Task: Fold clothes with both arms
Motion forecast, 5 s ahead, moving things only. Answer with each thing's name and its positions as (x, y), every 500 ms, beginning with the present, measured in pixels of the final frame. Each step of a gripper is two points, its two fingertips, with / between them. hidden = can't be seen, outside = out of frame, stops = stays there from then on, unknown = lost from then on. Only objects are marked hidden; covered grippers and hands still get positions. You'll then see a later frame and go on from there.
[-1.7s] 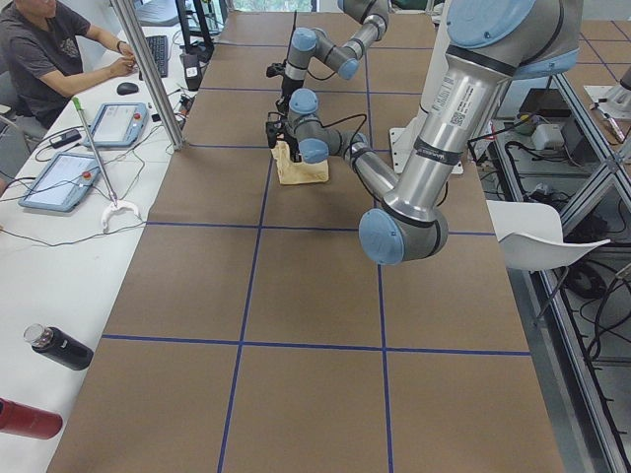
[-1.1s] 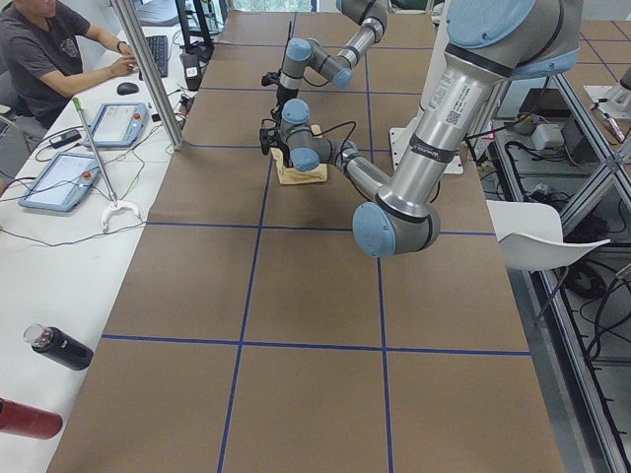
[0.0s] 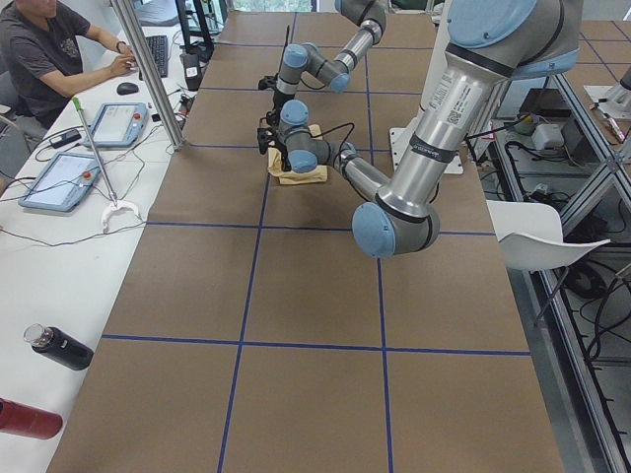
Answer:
robot's left gripper: (284, 169)/(282, 153) (274, 174)/(271, 152) (264, 188)/(263, 165) (256, 203)/(257, 180) (253, 209)/(254, 186) (252, 210)/(254, 186) (252, 210)/(253, 187) (253, 213)/(254, 190) (253, 213)/(254, 190) (249, 213)/(250, 189) (243, 213)/(245, 189)
robot's right gripper: (272, 132)/(278, 129) (267, 131)/(279, 124) (269, 130)/(280, 122) (284, 140)/(290, 130) (303, 153)/(302, 140) (309, 159)/(305, 144) (299, 161)/(296, 146) (286, 156)/(283, 141) (278, 157)/(276, 142) (269, 159)/(268, 144) (261, 151)/(260, 135)

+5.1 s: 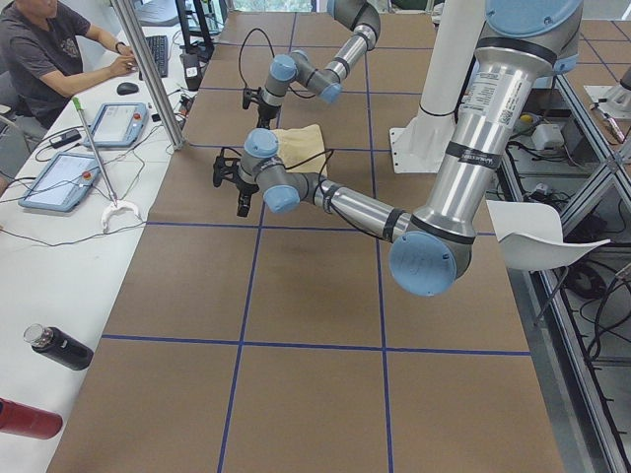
robot's left gripper: (240, 214)/(243, 190) (227, 227)/(235, 202) (205, 256)/(218, 230) (202, 287)/(222, 262) (215, 325)/(233, 298) (219, 343)/(241, 315) (237, 340)/(258, 312) (250, 354)/(271, 322) (250, 353)/(271, 321) (249, 348)/(269, 316) (250, 348)/(269, 316)
robot's right gripper: (259, 144)/(259, 129) (257, 106)/(258, 92) (263, 58)/(262, 46) (283, 38)/(283, 27) (297, 24)/(298, 13) (313, 15)/(313, 6) (320, 14)/(320, 7) (322, 15)/(322, 8) (324, 17)/(324, 10) (320, 9)/(321, 2) (321, 8)/(323, 1)

